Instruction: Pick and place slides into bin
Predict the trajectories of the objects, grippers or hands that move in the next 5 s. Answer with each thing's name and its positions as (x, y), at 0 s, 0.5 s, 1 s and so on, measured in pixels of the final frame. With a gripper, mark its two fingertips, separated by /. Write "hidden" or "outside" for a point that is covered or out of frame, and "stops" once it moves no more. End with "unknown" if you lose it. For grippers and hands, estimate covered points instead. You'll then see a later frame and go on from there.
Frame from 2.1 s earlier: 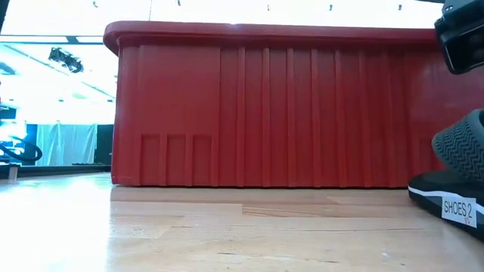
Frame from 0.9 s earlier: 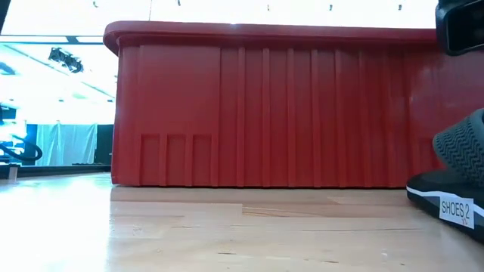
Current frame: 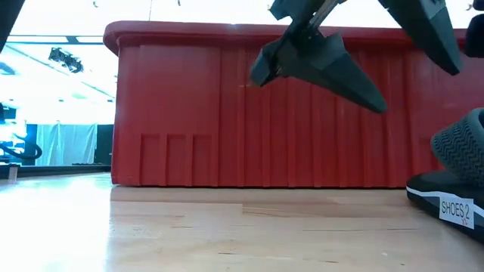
black slide sandal: (461, 178) (461, 178) (442, 195) (374, 123) hidden hidden hidden (339, 15) (386, 20) hidden hidden
left gripper: (383, 110)/(456, 73) (400, 138)/(473, 104) (400, 158)/(458, 136) outside outside outside outside outside (340, 49)/(353, 40) (301, 79)/(315, 73) (276, 100)/(291, 96)

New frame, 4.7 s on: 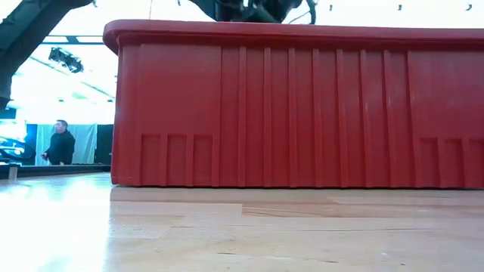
left gripper: (276, 87)/(291, 82) (276, 110)/(291, 106) (274, 114)/(302, 110) (273, 113)/(312, 109) (279, 94)/(320, 87) (340, 76)/(382, 60) (355, 64)/(389, 47) (344, 8)/(371, 0) outside outside outside

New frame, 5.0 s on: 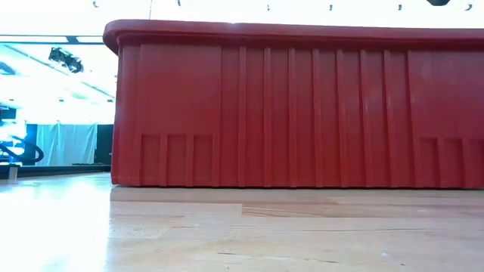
left gripper: outside outside outside (106, 6)/(91, 0) (105, 3)/(88, 0) (100, 16)/(81, 8) (92, 39)/(71, 23) (86, 59)/(64, 35) (86, 64)/(64, 40) (89, 66)/(68, 43) (99, 77)/(86, 58)

